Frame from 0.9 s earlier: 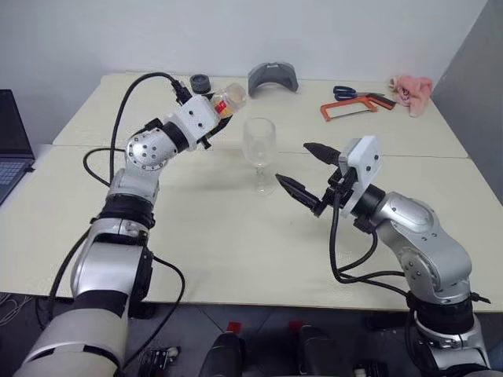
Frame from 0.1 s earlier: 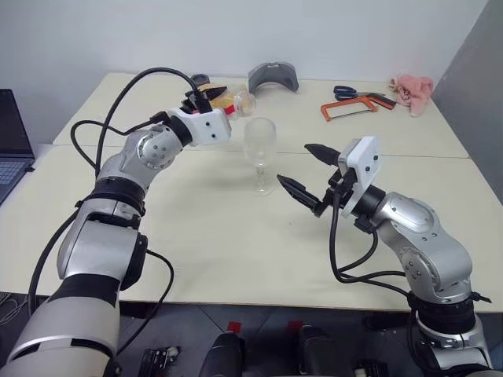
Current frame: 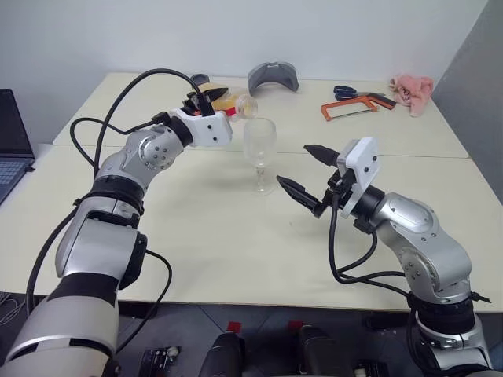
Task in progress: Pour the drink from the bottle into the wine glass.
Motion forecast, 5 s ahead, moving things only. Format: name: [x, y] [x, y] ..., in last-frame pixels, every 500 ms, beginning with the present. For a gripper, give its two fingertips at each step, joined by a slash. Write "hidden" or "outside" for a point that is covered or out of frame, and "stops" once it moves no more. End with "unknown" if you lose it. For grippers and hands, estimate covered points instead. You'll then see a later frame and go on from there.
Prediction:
clear plastic juice bottle: [224, 102] [223, 92] [222, 85] [220, 83] [219, 83] [221, 83] [224, 85] [221, 95] [197, 119] [173, 142] [159, 156]
left gripper: [229, 88]/[228, 117] [231, 79]/[226, 109] [231, 73]/[224, 104] [229, 71]/[222, 103] [228, 71]/[221, 103] [230, 71]/[224, 102] [233, 71]/[228, 103] [226, 81]/[227, 110] [194, 107]/[207, 127] [161, 134]/[187, 144] [143, 153]/[179, 160]
right gripper: [303, 146]/[277, 176] [305, 149]/[278, 177] [307, 152]/[280, 180] [309, 154]/[282, 183] [309, 155]/[282, 183] [308, 155]/[282, 183] [307, 156]/[281, 184] [302, 157]/[276, 186] [282, 159]/[258, 190] [261, 161]/[239, 195] [248, 162]/[228, 198]

